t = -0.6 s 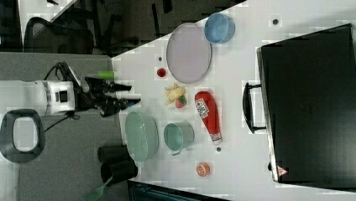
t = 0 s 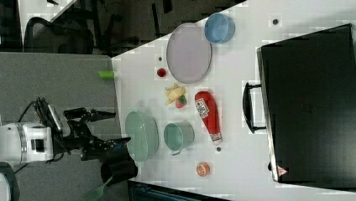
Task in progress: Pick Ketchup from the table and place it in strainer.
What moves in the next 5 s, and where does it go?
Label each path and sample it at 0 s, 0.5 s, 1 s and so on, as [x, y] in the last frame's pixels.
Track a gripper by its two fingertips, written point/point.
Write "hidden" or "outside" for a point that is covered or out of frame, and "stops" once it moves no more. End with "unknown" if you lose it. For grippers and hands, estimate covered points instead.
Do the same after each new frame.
red ketchup bottle: [209, 115] [209, 115] [209, 115] [209, 115] [209, 115] [208, 116] [207, 116] [191, 119] [160, 119] [139, 122] [133, 126]
robot gripper: [116, 115]/[130, 139] [150, 121]/[159, 128] [173, 121]/[180, 121] [189, 116]/[195, 116] [204, 110]/[210, 110] [207, 111]/[211, 110] [209, 111]/[213, 110] [195, 113]/[199, 112] [163, 114]/[168, 113] [141, 117]/[146, 116] [136, 123]/[140, 122]

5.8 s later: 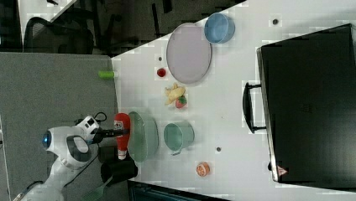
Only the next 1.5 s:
red ketchup bottle: [122, 134] [130, 135] [137, 136] [141, 136]
robot gripper: [126, 132]/[130, 131] [120, 128]/[126, 129] [113, 125]/[123, 128] [109, 123]/[121, 127]

